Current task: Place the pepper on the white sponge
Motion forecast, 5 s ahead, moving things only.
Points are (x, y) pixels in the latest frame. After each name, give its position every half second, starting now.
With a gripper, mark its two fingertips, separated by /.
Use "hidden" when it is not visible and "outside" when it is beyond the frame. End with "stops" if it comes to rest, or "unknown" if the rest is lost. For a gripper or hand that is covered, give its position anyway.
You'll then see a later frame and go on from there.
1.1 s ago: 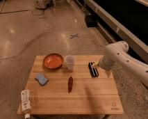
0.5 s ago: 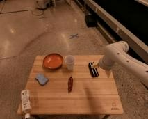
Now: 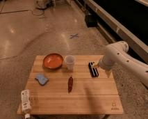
robot's right gripper: (106, 75)/(91, 67) (106, 75)/(91, 67) (106, 75)/(91, 67) (99, 77)/(84, 70) (88, 79)/(73, 74) (82, 81)/(67, 77) (77, 84)/(62, 81) (75, 85)/(61, 83) (74, 83)/(63, 81) (70, 82)/(68, 82) (68, 83)/(67, 83)

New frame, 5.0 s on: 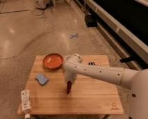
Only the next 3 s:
dark red pepper: (69, 86) (68, 86) (62, 84) (53, 82) (47, 79) (41, 77) (41, 77)
robot's right gripper: (68, 83)/(67, 83) (68, 83)/(67, 83) (61, 82)/(60, 81) (50, 78)/(49, 78) (42, 76)/(41, 76) (41, 74)/(34, 76) (46, 73)/(32, 76)

